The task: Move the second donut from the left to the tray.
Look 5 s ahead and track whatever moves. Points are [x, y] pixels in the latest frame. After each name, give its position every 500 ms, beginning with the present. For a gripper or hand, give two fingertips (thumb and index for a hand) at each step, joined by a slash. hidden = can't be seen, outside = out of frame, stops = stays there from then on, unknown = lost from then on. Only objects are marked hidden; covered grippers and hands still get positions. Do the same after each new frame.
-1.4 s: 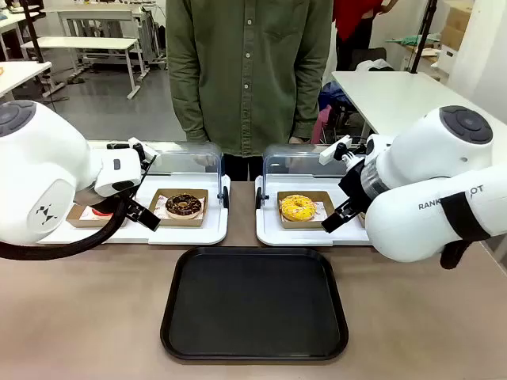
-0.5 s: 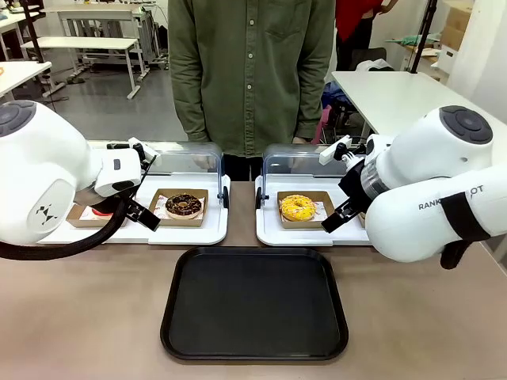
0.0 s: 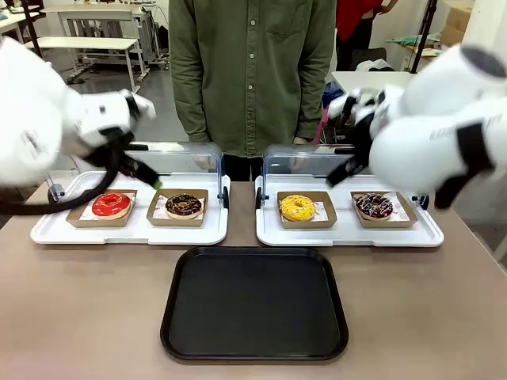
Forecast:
robot's left gripper: [155, 181]/[128, 167] [78, 136]/[71, 128] [14, 139]/[21, 130] outside/[11, 124] [2, 138]/[13, 127] [6, 146]/[16, 136] stops
robot's right gripper: [357, 164]/[329, 179] [444, 120]/[428, 130] [497, 131]/[498, 145] outside stops

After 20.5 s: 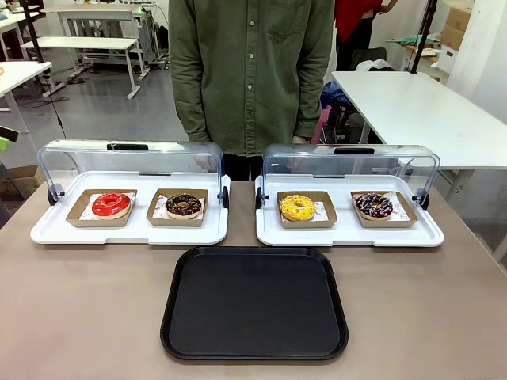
hand on the left: [213, 165]/[209, 170] [213, 165]/[209, 170] [213, 165]/[209, 170] [213, 165]/[209, 170] [213, 165]/[209, 170] [209, 155]/[207, 162] [194, 112]/[198, 130] [188, 120]/[189, 141] [183, 127]/[182, 150] stops
hand on the right: [292, 164]/[295, 170] [292, 164]/[295, 170] [292, 164]/[295, 170] [292, 164]/[295, 170] [291, 164]/[295, 170] [290, 164]/[293, 170] [287, 164]/[290, 170] [282, 160]/[285, 167] [279, 157]/[282, 164] [283, 160]/[286, 167] [292, 164]/[295, 170]
robot's left gripper: [6, 146]/[16, 136] [6, 146]/[16, 136] [6, 146]/[16, 136] [6, 146]/[16, 136] [6, 146]/[16, 136] [6, 146]/[16, 136] [5, 146]/[16, 136] [5, 146]/[16, 136] [5, 146]/[16, 136] [5, 146]/[16, 136] [18, 143]/[28, 130]

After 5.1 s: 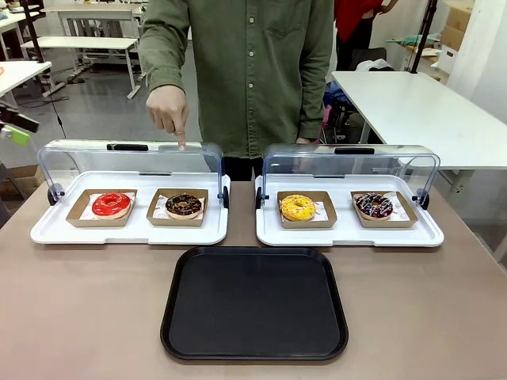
robot's left gripper: [30, 142]/[41, 127] [97, 172]/[110, 148] [135, 207]/[144, 180] [153, 224]/[160, 197] [153, 223]/[160, 196] [153, 224]/[160, 197] [151, 229]/[157, 202] [153, 227]/[159, 201] [155, 229]/[161, 207] [156, 226]/[160, 214] [159, 224]/[160, 222]

